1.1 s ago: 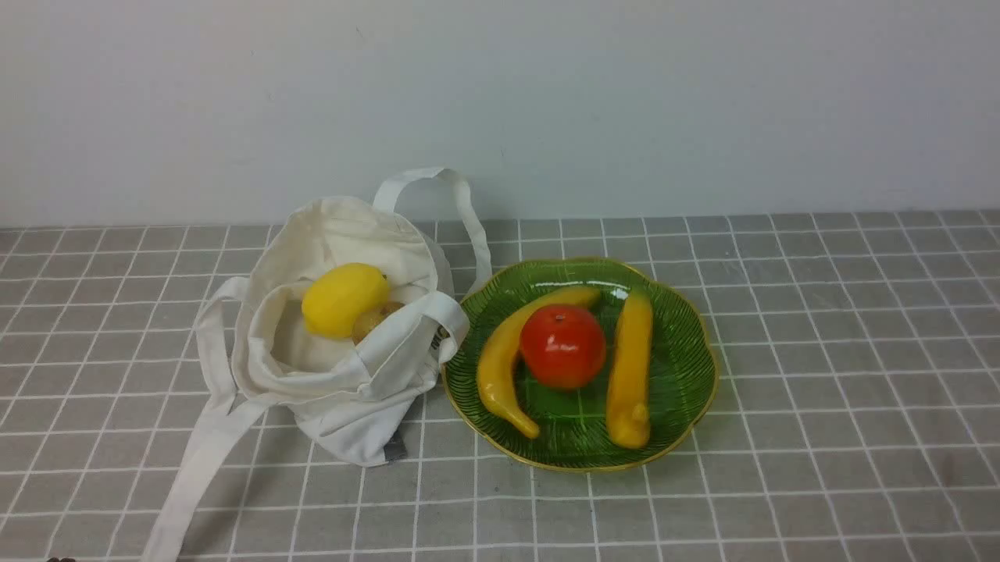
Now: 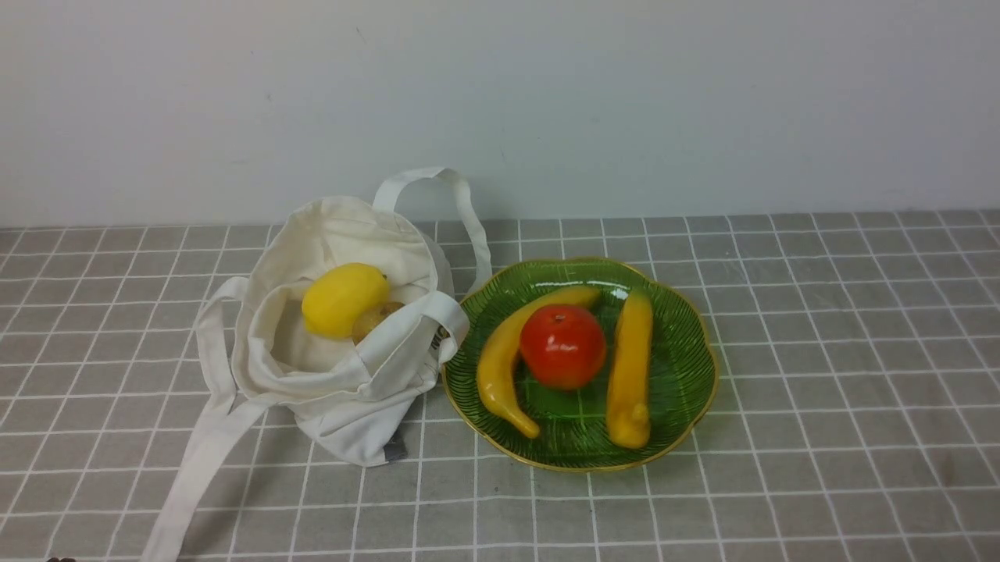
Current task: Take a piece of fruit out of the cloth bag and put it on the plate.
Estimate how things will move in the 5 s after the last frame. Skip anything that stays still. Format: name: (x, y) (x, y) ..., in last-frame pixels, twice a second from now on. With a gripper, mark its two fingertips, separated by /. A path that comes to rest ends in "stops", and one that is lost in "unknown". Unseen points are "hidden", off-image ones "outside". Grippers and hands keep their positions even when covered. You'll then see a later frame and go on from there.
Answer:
brown kiwi: (370, 322) (370, 322) (370, 322) (370, 322) (370, 322) (370, 322) (366, 321) (359, 321) (353, 320) (416, 341) (504, 371)
robot's left gripper: outside outside outside outside (236, 386)/(236, 386) (341, 313)/(341, 313) (373, 296)/(394, 301) (368, 311)/(408, 322) (367, 323)/(401, 332) (272, 243)/(315, 257) (514, 354)/(555, 366)

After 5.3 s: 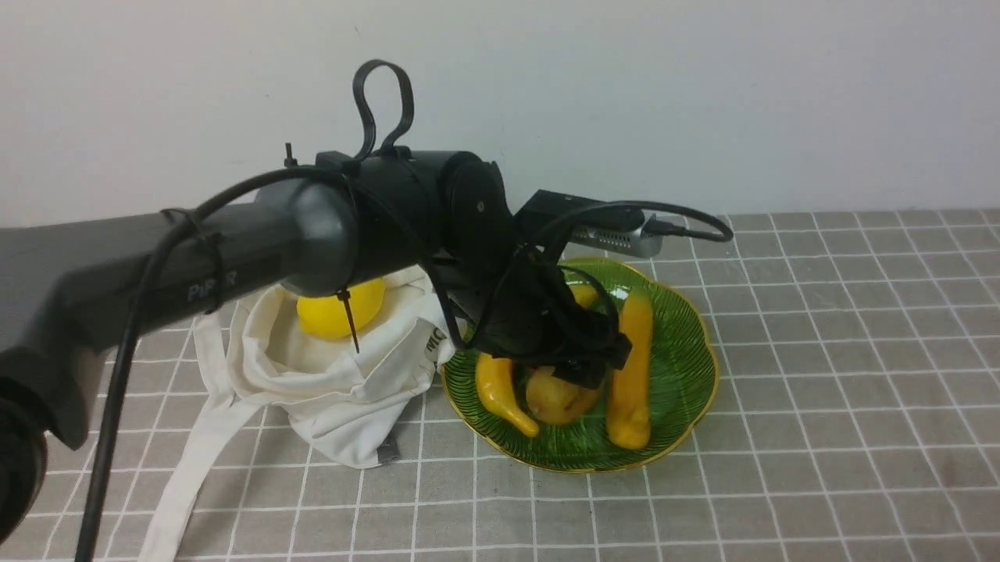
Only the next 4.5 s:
brown kiwi: (562, 390) (583, 430) stops
robot's left gripper: (552, 359)/(598, 375) (548, 314)/(606, 337) (415, 119)/(415, 119) (246, 426)/(246, 426) (214, 557)/(214, 557) outside outside outside stops

